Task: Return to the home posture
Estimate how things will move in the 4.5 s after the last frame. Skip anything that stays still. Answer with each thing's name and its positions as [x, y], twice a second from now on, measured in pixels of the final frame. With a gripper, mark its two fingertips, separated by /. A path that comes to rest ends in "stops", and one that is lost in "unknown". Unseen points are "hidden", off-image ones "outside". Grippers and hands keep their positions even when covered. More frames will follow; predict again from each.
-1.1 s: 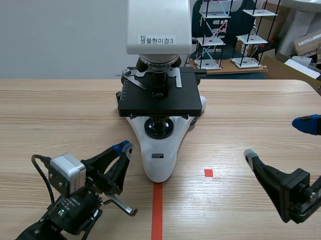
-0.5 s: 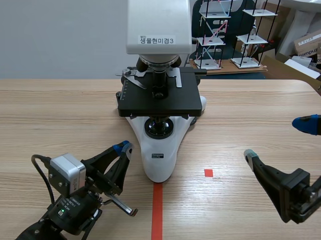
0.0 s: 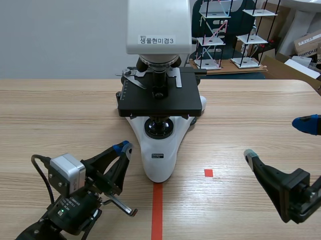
robot's left gripper: [130, 144]/[130, 144] [91, 153]/[91, 153] [59, 153]/[59, 153] [28, 162]/[39, 174] [17, 140]/[51, 174] [13, 137]/[48, 168] stops

